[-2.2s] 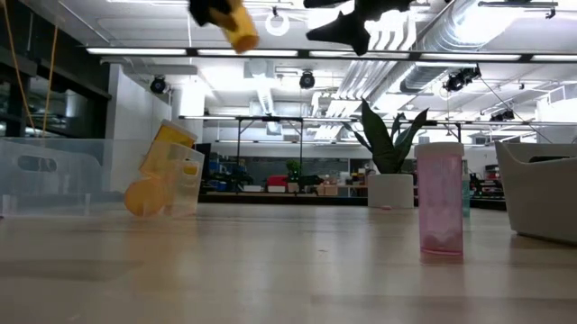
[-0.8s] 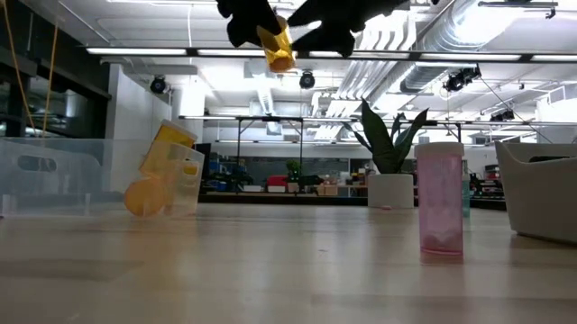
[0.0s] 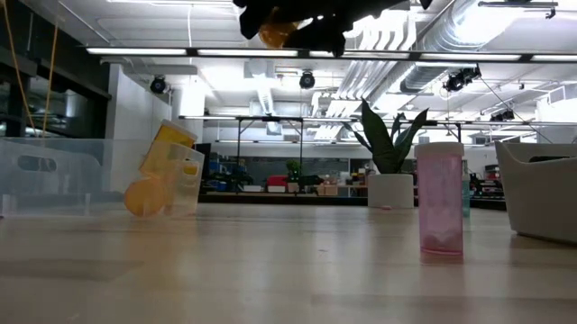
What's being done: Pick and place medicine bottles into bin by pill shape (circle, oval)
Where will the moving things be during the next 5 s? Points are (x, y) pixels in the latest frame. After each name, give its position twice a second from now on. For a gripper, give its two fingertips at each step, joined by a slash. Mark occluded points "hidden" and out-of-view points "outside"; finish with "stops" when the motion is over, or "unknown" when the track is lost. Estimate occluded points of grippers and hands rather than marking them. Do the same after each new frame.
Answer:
orange medicine bottle: (279, 25) (276, 18) (273, 12) (356, 20) (464, 54) (381, 68) (216, 72) (139, 115) (123, 164) (124, 173) (125, 182)
robot's left gripper: (296, 35)/(301, 19) (287, 27)/(291, 10) (285, 22)/(288, 2) (354, 29)/(362, 6) (522, 50)/(549, 23) (369, 93)/(374, 77) (220, 53)/(222, 35) (149, 136)/(149, 130) (145, 161)/(141, 159) (144, 170)/(139, 168) (175, 69)/(173, 57)
robot's right gripper: (273, 20)/(280, 43) (274, 17)/(282, 39) outside/(307, 12) outside outside outside outside outside stops

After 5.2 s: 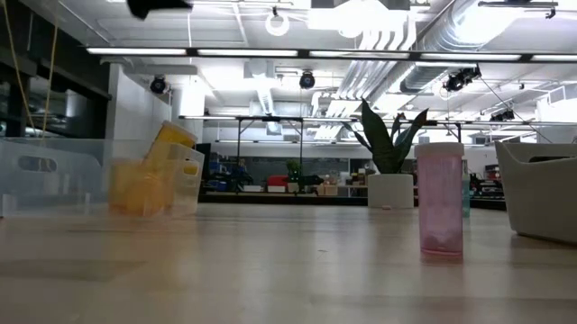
orange medicine bottle: hidden hidden hidden hidden hidden hidden hidden hidden (96, 46) (70, 142) (76, 170)
robot's left gripper: (195, 3)/outside outside outside outside outside outside outside outside (138, 39)/(125, 20) (80, 137)/(75, 133) (89, 161)/(85, 160)
robot's right gripper: outside outside outside outside/(381, 12) (374, 1)/(383, 15) (375, 3)/(384, 17) stops

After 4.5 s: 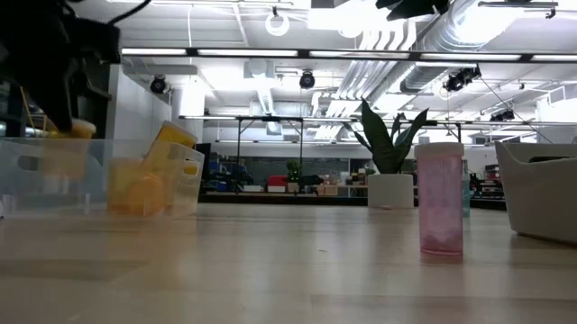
orange medicine bottle: (68, 148) (76, 171) (78, 184) stops
robot's left gripper: (83, 140)/(78, 137) (89, 161)/(86, 160) (104, 134)/(97, 127) outside outside outside outside stops
robot's right gripper: (377, 7)/(386, 20) (377, 8)/(386, 20) (377, 8)/(386, 20) (376, 6)/(387, 21) (381, 32)/(397, 50) (420, 157)/(444, 153) (418, 175)/(435, 174) (427, 187)/(444, 187) (441, 165)/(460, 167) (446, 176)/(467, 177) (451, 188)/(474, 189)

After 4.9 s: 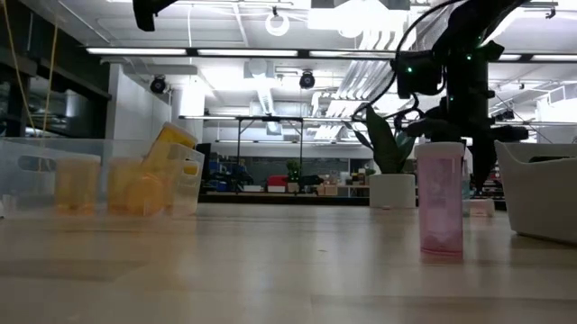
teal medicine bottle: (458, 188) (458, 188) (455, 178) (412, 38) (527, 16) hidden (556, 185) (551, 190) stops
robot's right gripper: (454, 186)/(476, 186) (445, 187)/(466, 188) (448, 181)/(459, 182) (410, 33)/(414, 48) outside/(522, 10) outside (536, 165)/(555, 172) (462, 54)/(475, 72) (460, 134)/(475, 138) (467, 185)/(480, 186) (481, 210)/(492, 208)

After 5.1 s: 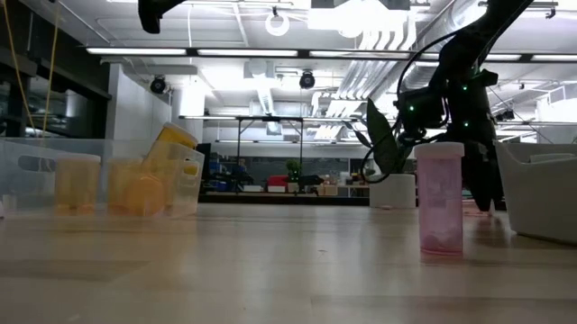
pink medicine bottle: (473, 207) (472, 198) (451, 136) (386, 27) (388, 16) hidden (574, 155) hidden hidden hidden hidden
robot's right gripper: (483, 211)/(493, 209) (488, 210)/(494, 209) (454, 139)/(457, 144) (386, 37)/(387, 48) (416, 16)/(416, 30) outside outside outside (415, 38)/(416, 65) (292, 17)/(299, 41) (314, 19)/(321, 41)

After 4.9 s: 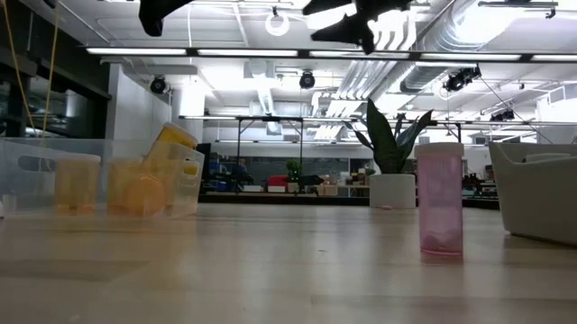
pink medicine bottle: hidden hidden hidden hidden hidden hidden hidden (219, 96) (233, 54) (286, 27) (390, 40)
robot's left gripper: outside (200, 2)/outside (205, 12)/outside (175, 108)/(195, 100) (157, 164)/(182, 162) (153, 176)/(177, 175) (160, 175)/(170, 175) (205, 114)/(212, 110) (239, 16)/(239, 3) (240, 25)/(240, 10) (310, 39)/(312, 24)
robot's right gripper: (303, 14)/(310, 37) (346, 25)/(347, 53) (353, 9)/(352, 33) (351, 18)/(354, 41) (352, 30)/(356, 53) (352, 35)/(357, 57) (353, 39)/(358, 61) (353, 39)/(358, 60) (352, 21)/(354, 46) (352, 20)/(354, 45) outside/(353, 7)

